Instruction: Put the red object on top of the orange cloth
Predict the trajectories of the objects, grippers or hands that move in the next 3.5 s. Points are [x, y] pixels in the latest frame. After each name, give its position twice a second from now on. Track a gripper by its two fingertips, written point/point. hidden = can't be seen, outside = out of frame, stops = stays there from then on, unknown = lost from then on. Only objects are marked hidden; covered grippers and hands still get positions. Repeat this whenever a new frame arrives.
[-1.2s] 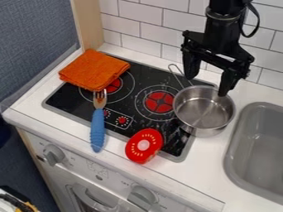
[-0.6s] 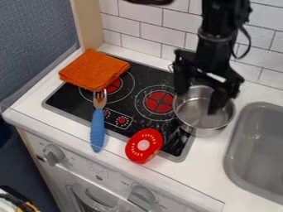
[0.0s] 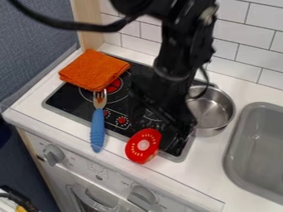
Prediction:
red toy tomato half: [144, 146] [144, 146] [145, 146] [130, 124] [103, 85] [82, 54] [85, 59] [88, 63]
black robot gripper: [133, 124]/[163, 150] [128, 133]/[158, 157] [131, 137]/[159, 160] [117, 117]/[144, 135] [91, 81]/[117, 94] [70, 53]/[96, 61] [73, 54]/[99, 61] [76, 55]/[102, 61]

